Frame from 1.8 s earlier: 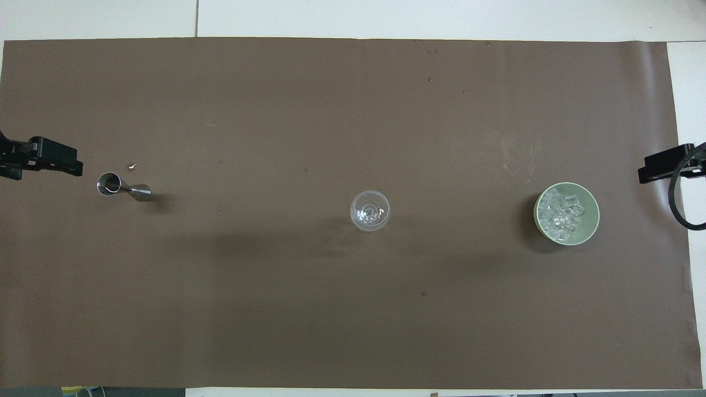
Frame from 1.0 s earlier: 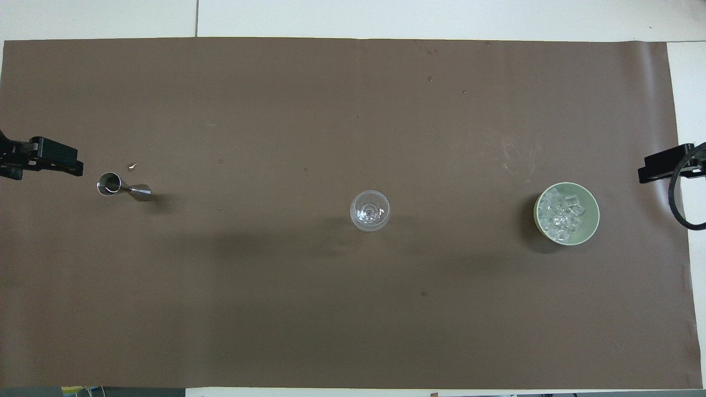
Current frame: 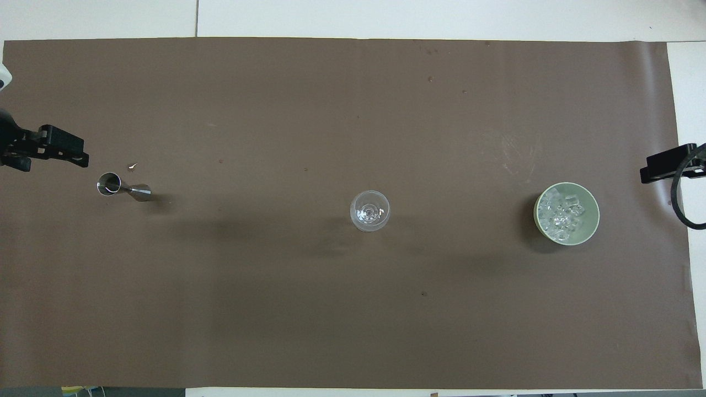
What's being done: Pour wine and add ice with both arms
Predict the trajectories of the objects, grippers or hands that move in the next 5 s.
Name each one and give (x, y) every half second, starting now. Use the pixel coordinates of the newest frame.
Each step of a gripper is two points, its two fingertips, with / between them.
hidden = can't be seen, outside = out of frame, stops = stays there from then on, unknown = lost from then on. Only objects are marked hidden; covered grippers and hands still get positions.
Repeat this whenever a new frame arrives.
robot's left gripper: (83, 159)/(28, 164) (99, 119)/(49, 124) (96, 127)/(48, 137) (87, 150)/(48, 172) (84, 129)/(72, 172) (78, 138)/(74, 179) (82, 161)/(81, 200) (99, 185)/(104, 221) (110, 183)/(116, 221) (119, 180)/(128, 218) (120, 175)/(131, 212)

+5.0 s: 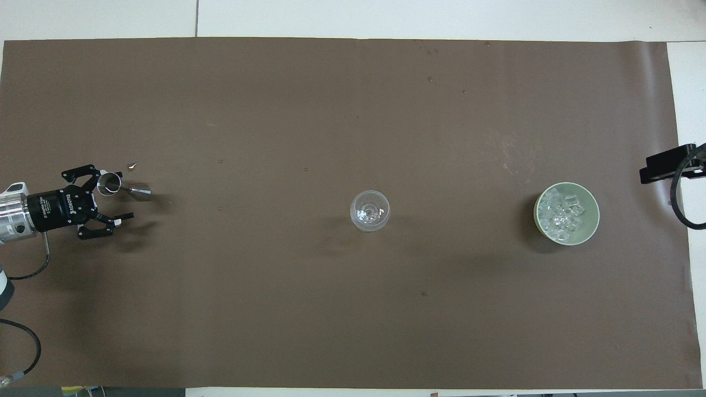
steel jigger: (122, 187) (122, 187) (122, 188) (118, 187) (126, 178) (168, 168) (248, 159) (316, 167) (342, 188) (348, 195) (354, 198)
robot's left gripper: (120, 175)/(131, 212) (125, 176)/(136, 210) (134, 185)/(138, 197) (129, 183)/(132, 191) (124, 172)/(127, 182) (180, 164)/(182, 175) (258, 155)/(261, 167) (321, 165)/(324, 177) (333, 180)/(334, 192) (338, 182)/(337, 194) (344, 182)/(342, 193)

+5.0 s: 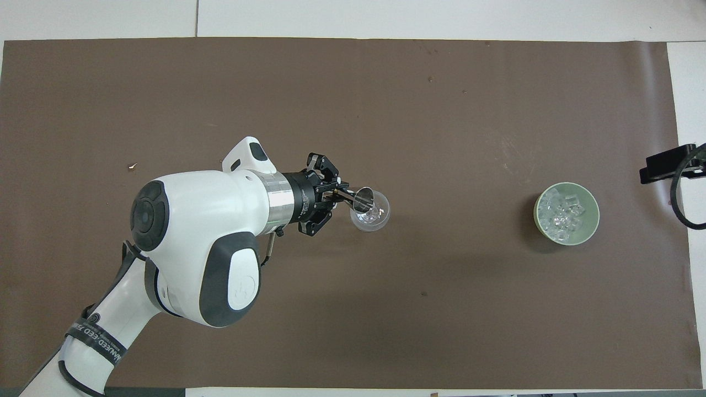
steel jigger: (354, 198) (353, 200) (351, 200) (353, 197) (354, 193) (356, 191) (358, 192) (359, 193) (359, 194) (351, 183) (309, 157)
robot's left gripper: (344, 182)/(343, 193) (342, 181)/(340, 192) (342, 182)/(338, 192) (341, 178)/(336, 188) (349, 177)/(344, 186) (349, 172)/(342, 181) (350, 171)/(343, 179) (352, 169)/(344, 177) (356, 174)/(348, 181) (340, 161)/(334, 170) (304, 140)/(302, 152)
robot's right gripper: outside/(647, 176) outside/(647, 176) outside/(647, 176) outside/(647, 176) outside/(647, 176) (705, 174)/(643, 176) (671, 165)/(612, 172) (630, 162)/(582, 176) (598, 179)/(558, 195) (587, 189)/(558, 203) (578, 198)/(553, 209)

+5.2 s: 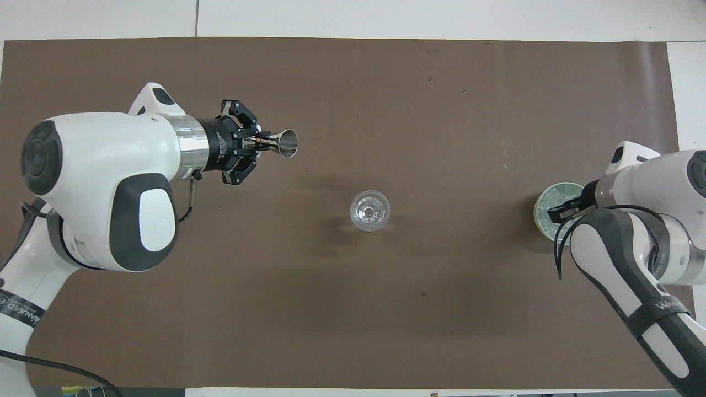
steel jigger: (278, 142) (194, 135) (131, 142) (113, 156) (114, 167) (120, 169) (122, 175) stops
robot's left gripper: (266, 132)/(266, 144) (188, 128)/(190, 139) (131, 135)/(136, 145) (116, 157)/(122, 165) (121, 162)/(128, 169) (127, 165)/(134, 171) (125, 168)/(135, 176) (106, 176)/(134, 204) (66, 200)/(80, 240) (22, 167)/(16, 212) (80, 125)/(44, 160)
robot's right gripper: (576, 201)/(552, 212) (573, 207)/(550, 217) (575, 215)/(555, 223) (572, 216)/(557, 222) (569, 217)/(558, 221) (569, 217)/(558, 221) (572, 214)/(561, 219) (578, 206)/(567, 211) (560, 187)/(548, 191) (486, 180)/(471, 183) (389, 201)/(373, 204)

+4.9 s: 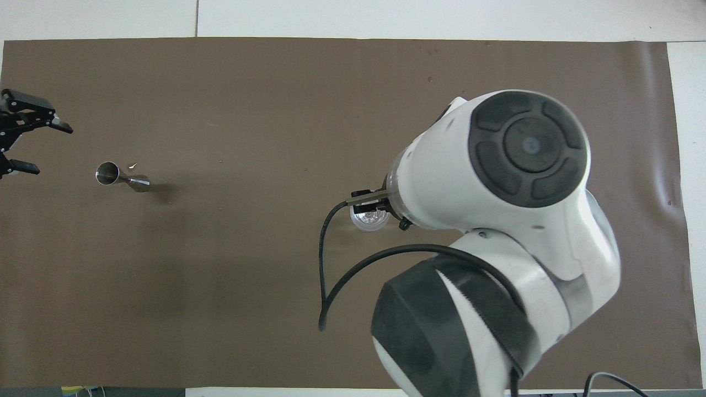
robot's left gripper: (65, 130)/(35, 168) (91, 127)/(41, 152) (85, 155)/(28, 162) (71, 180)/(12, 185) (73, 184)/(14, 188) (74, 190)/(15, 192) (74, 186)/(15, 187) stops
robot's right gripper: (399, 199)/(382, 201) (381, 195)/(366, 198) (377, 203)/(363, 206) (378, 204)/(363, 207) (379, 204)/(363, 208) (383, 205)/(363, 209) (449, 174)/(417, 179) (607, 151)/(548, 158) (655, 169)/(594, 171) (679, 169)/(617, 173) (677, 172)/(615, 175)

